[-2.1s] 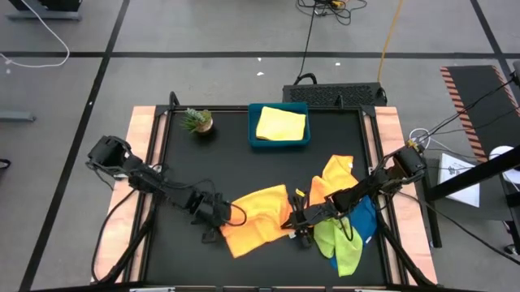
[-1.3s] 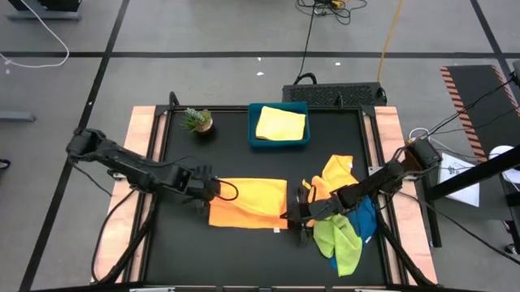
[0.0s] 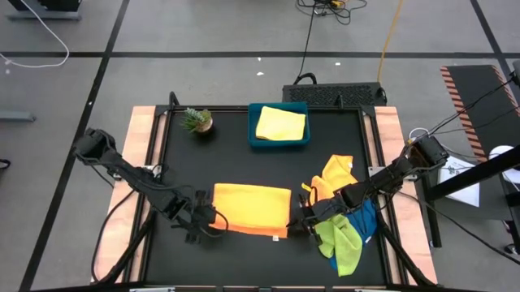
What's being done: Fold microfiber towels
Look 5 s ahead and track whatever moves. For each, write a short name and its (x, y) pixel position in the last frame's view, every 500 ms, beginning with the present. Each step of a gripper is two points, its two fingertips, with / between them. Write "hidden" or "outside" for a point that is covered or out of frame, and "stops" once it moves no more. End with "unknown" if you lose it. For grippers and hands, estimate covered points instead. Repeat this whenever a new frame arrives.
left gripper: (213, 221)/(213, 220) (212, 226)/(212, 224) (214, 229)/(216, 225) (216, 232)/(220, 226) (214, 233)/(219, 229) (215, 232)/(217, 230) (213, 232)/(214, 230) (211, 231)/(214, 225) (218, 227)/(220, 218) (227, 222)/(227, 211) (230, 211)/(230, 202)
right gripper: (286, 226)/(286, 225) (287, 229)/(284, 221) (280, 218)/(278, 210) (273, 208)/(273, 200) (273, 208)/(273, 200) (273, 208)/(273, 200) (273, 208)/(273, 200) (272, 208)/(272, 200) (272, 200)/(273, 192) (267, 192)/(268, 185) (262, 188)/(263, 180)

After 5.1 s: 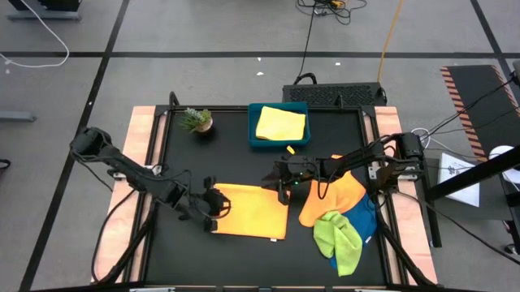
left gripper: (231, 208)/(230, 200) (243, 193)/(243, 187) (241, 188)/(241, 182) (244, 188)/(243, 182) (254, 195)/(253, 188) (265, 201)/(264, 189) (269, 203)/(269, 190) (269, 203)/(268, 190) (272, 193)/(272, 182) (271, 198)/(272, 188) (270, 199)/(271, 191)
right gripper: (261, 187)/(262, 179) (271, 186)/(272, 178) (280, 191)/(279, 183) (285, 194)/(285, 187) (285, 193)/(286, 188) (286, 195)/(287, 189) (284, 195)/(285, 190) (282, 195)/(282, 191) (274, 193)/(274, 191) stops

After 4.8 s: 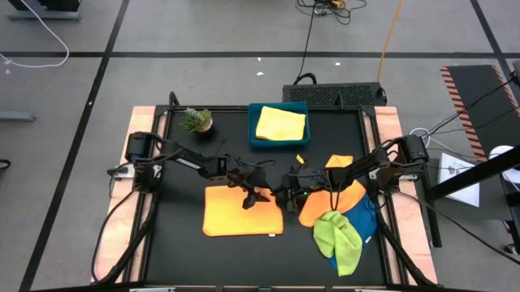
orange microfiber towel: (243, 211) (243, 211) (243, 209) (244, 206) (246, 202) (248, 198) (252, 198) (259, 213) (255, 225) (248, 214) (248, 200)
left gripper: (271, 200)/(272, 191) (270, 197)/(270, 192) (269, 193)/(269, 191) (268, 187)/(268, 186) (265, 184)/(265, 182) (262, 181)/(262, 180) (258, 183)/(258, 181) (245, 202)/(245, 201) (238, 212)/(238, 210) (237, 191)/(237, 189) (236, 175)/(236, 173)
right gripper: (271, 194)/(271, 192) (271, 197)/(271, 192) (272, 203)/(273, 193) (277, 207)/(279, 200) (280, 205)/(281, 203) (281, 202)/(281, 201) (282, 202)/(282, 200) (285, 208)/(285, 206) (283, 213)/(283, 212) (274, 191)/(274, 189) (272, 175)/(272, 173)

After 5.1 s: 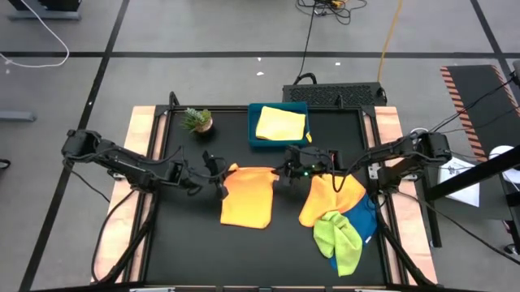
orange microfiber towel: (248, 197) (245, 204) (243, 208) (241, 210) (240, 212) stops
left gripper: (236, 172)/(236, 170) (232, 186)/(232, 185) (229, 198)/(229, 197) (225, 209)/(225, 207) (225, 219)/(221, 212) (230, 225)/(224, 211) (232, 220)/(232, 208) (236, 211)/(234, 199) (237, 208)/(235, 196) (237, 205)/(234, 195) (237, 200)/(232, 193)
right gripper: (271, 172)/(271, 170) (268, 192)/(268, 191) (267, 205)/(267, 203) (266, 212)/(266, 210) (264, 216)/(264, 213) (261, 210)/(261, 204) (257, 199)/(257, 192) (257, 194)/(256, 185) (253, 197)/(253, 187) (251, 200)/(252, 191) (252, 198)/(253, 193)

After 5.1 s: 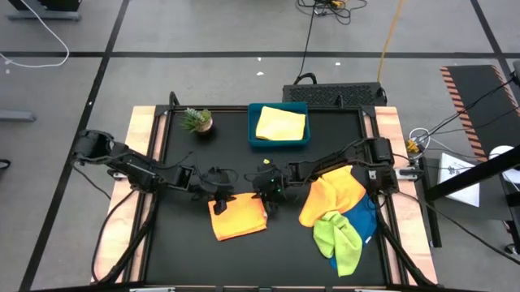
orange microfiber towel: (238, 216) (240, 214) (241, 213) (243, 211) (253, 191) (269, 152) (276, 139) (282, 130) (280, 135) (279, 132) (279, 126)
left gripper: (236, 199)/(232, 192) (232, 200)/(229, 195) (228, 202)/(227, 199) (224, 204)/(224, 202) (239, 186)/(239, 184) (250, 146)/(250, 144) (259, 130)/(259, 129) (266, 122)/(266, 120) (266, 125)/(266, 123) (264, 122)/(264, 121) (264, 114)/(264, 113)
right gripper: (253, 198)/(253, 193) (254, 197)/(255, 193) (255, 196)/(256, 192) (257, 195)/(257, 192) (258, 178)/(258, 176) (289, 148)/(289, 146) (295, 132)/(295, 131) (300, 123)/(300, 121) (296, 129)/(296, 127) (296, 121)/(296, 119) (296, 114)/(296, 112)

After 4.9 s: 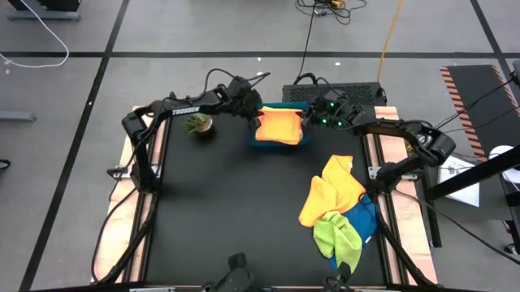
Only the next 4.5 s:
left gripper: (264, 114)/(264, 113) (262, 114)/(262, 113) (258, 115)/(259, 107) (258, 122)/(257, 115) (260, 150)/(258, 145) (251, 182)/(251, 176) (245, 203)/(246, 195) (246, 200)/(247, 193) stops
right gripper: (296, 114)/(296, 112) (297, 116)/(297, 114) (299, 116)/(299, 110) (302, 119)/(303, 112) (303, 144)/(304, 138) (299, 181)/(299, 173) (299, 213)/(299, 204) (320, 220)/(316, 212) (324, 221)/(319, 212) (324, 218)/(321, 214)

